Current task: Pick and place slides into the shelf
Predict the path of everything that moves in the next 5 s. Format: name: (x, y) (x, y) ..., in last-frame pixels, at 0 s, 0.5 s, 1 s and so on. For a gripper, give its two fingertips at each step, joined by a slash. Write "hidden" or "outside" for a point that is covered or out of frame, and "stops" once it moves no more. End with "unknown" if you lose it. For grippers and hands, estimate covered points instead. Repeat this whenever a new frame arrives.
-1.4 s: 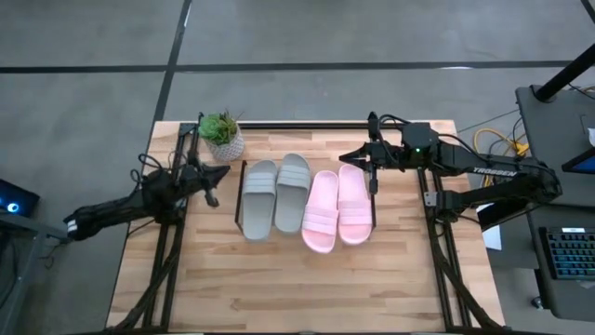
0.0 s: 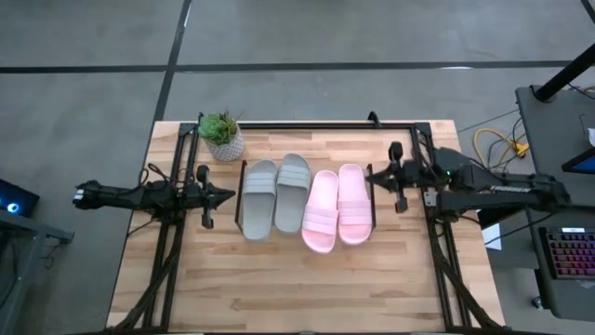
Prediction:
robot's right gripper: (363, 178)/(363, 178) (379, 193)/(379, 193) (377, 200)/(377, 200) stops

